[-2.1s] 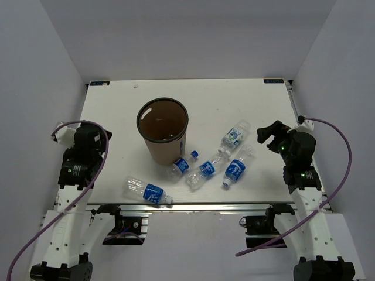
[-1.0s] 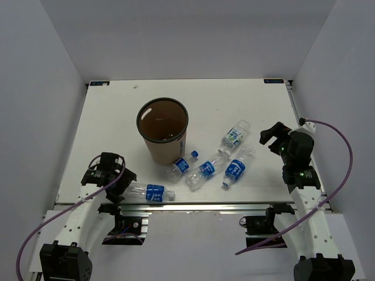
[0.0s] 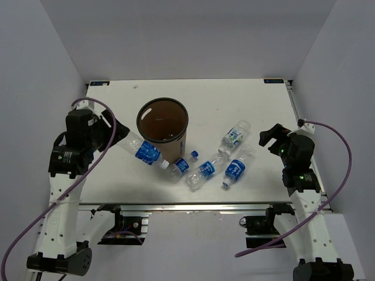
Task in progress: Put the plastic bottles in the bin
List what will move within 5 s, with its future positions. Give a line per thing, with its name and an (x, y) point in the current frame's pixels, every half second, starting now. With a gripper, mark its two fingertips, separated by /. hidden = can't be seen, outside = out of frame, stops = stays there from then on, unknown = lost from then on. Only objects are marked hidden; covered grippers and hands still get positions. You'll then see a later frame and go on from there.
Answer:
clear bottle with blue label: (142, 149) (141, 104) (160, 116) (171, 124) stops
clear bottle with blue label: (238, 166) (238, 166) (238, 166) (240, 166) (239, 155) (188, 107) (158, 118) (154, 126) (152, 130) stops
clear bottle with pale blue-green label: (234, 137) (234, 137) (234, 137) (234, 137) (234, 137) (234, 137) (234, 137) (234, 137) (234, 137) (234, 134) (218, 115)
robot's left gripper: (115, 137)/(129, 129) (110, 94)/(123, 85) (134, 101)/(151, 94) (122, 96)/(141, 86) (107, 123)/(123, 108) (102, 141)/(118, 127) (115, 150)/(131, 139) (123, 152)/(140, 144) (119, 156)/(135, 145) (116, 155)/(133, 144) (115, 155)/(132, 143)
robot's right gripper: (262, 132)/(279, 140) (254, 133)/(271, 136) (247, 143)/(262, 148) (242, 155)/(257, 162) (250, 143)/(260, 147) (168, 98)/(177, 85) (148, 119)/(157, 101) (176, 100)/(193, 87) (234, 123)/(251, 129) (230, 124)/(244, 133) (231, 117)/(243, 122)

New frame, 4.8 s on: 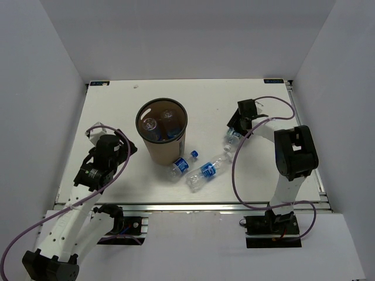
brown bin with black rim: (162, 131) (162, 131) (162, 131) (162, 131) (162, 131) (162, 131) (162, 131) (162, 131) (162, 131) (162, 131) (155, 126)
clear bottle with blue label: (171, 124) (171, 124) (171, 124) (171, 124) (171, 124) (171, 124) (171, 124) (171, 124) (171, 124) (171, 124) (163, 119)
clear bottle with blue label: (152, 130) (152, 130) (152, 130) (151, 131) (151, 131) (151, 131) (151, 131) (151, 131) (151, 131) (151, 131) (145, 126)
clear bottle with pale blue-green label: (236, 133) (195, 92) (158, 96) (163, 119) (166, 130) (166, 130) (166, 130) (166, 130) (166, 130) (166, 130) (159, 125)
slim clear bottle with blue label: (209, 170) (207, 169) (206, 169) (206, 169) (206, 169) (206, 169) (206, 169) (206, 169) (206, 169) (206, 163) (201, 86)
robot's left gripper: (115, 155)/(132, 143) (115, 155)/(131, 143) (115, 155)/(131, 143) (115, 155)/(131, 144) (116, 156)/(132, 144) (117, 156)/(134, 145) (118, 157)/(134, 145) (113, 159)/(130, 147) (106, 155)/(123, 142) (104, 156)/(121, 143) (99, 146)/(117, 133)
robot's right gripper: (231, 127)/(242, 133) (200, 80)/(214, 77) (145, 96)/(155, 83) (143, 97)/(156, 80) (195, 111)/(214, 107) (210, 150)/(227, 155) (203, 169)/(208, 151) (211, 165)/(201, 146) (212, 177)/(202, 162) (204, 174)/(200, 165) (193, 92)/(200, 80)

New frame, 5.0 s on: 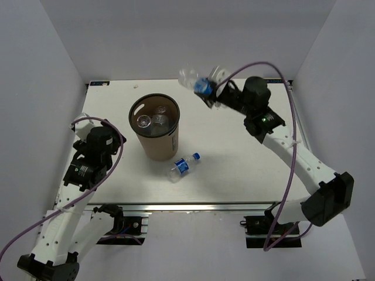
brown bin with black rim: (155, 126) (155, 127) (154, 130) (154, 130) (153, 129) (153, 129) (153, 129) (154, 129) (154, 129) (152, 131) (135, 129)
clear bottle with blue label: (145, 126) (145, 126) (143, 127) (142, 128) (141, 128) (141, 128) (141, 129) (142, 130) (142, 129) (140, 131) hidden
clear bottle with pale blue-green label: (159, 125) (159, 125) (156, 128) (156, 128) (154, 127) (155, 127) (155, 128) (155, 128) (156, 128) (154, 131) hidden
slim clear bottle with blue label: (203, 87) (156, 81) (144, 87) (142, 91) (145, 100) (145, 104) (146, 107) (150, 111) (150, 113) (148, 114) (123, 122)
robot's left gripper: (99, 146)/(117, 133) (104, 144)/(122, 132) (103, 148)/(121, 136) (102, 148)/(121, 136) (102, 149)/(120, 137) (102, 149)/(120, 137) (103, 147)/(122, 136) (102, 147)/(122, 136) (109, 131)/(128, 122) (140, 134)/(156, 131) (154, 147)/(171, 146)
robot's right gripper: (193, 92)/(200, 80) (146, 89)/(149, 81) (135, 94)/(136, 84) (135, 97)/(137, 87) (137, 109)/(141, 92) (139, 104)/(143, 85) (141, 101)/(144, 87) (145, 108)/(151, 97) (142, 105)/(152, 90) (179, 87)/(191, 72) (196, 115)/(208, 105)

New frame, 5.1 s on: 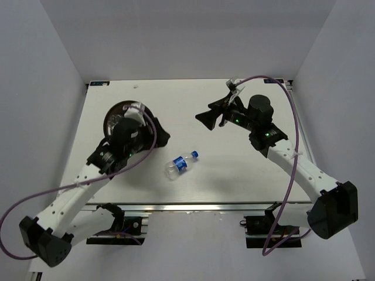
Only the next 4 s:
brown bin with black rim: (131, 129) (130, 117) stops
slim clear bottle with blue label: (116, 124) hidden (119, 104) (119, 104) (119, 104) (119, 104) hidden hidden (118, 106)
small bottle with blue cap: (181, 164) (181, 164) (181, 164) (181, 164) (183, 162) (187, 121) (151, 105) (132, 100) (134, 100)
robot's left gripper: (151, 137)/(169, 135) (140, 107)/(160, 102) (140, 92)/(161, 87) (179, 141)/(197, 147) (177, 165)/(191, 171) (183, 124)/(196, 127) (133, 89)/(146, 85) (119, 96)/(139, 90) (114, 77)/(136, 69)
robot's right gripper: (196, 115)/(207, 105) (203, 109)/(215, 100) (206, 109)/(219, 100) (223, 126)/(239, 121) (230, 130)/(246, 128) (231, 130)/(248, 127) (232, 130)/(249, 127) stops

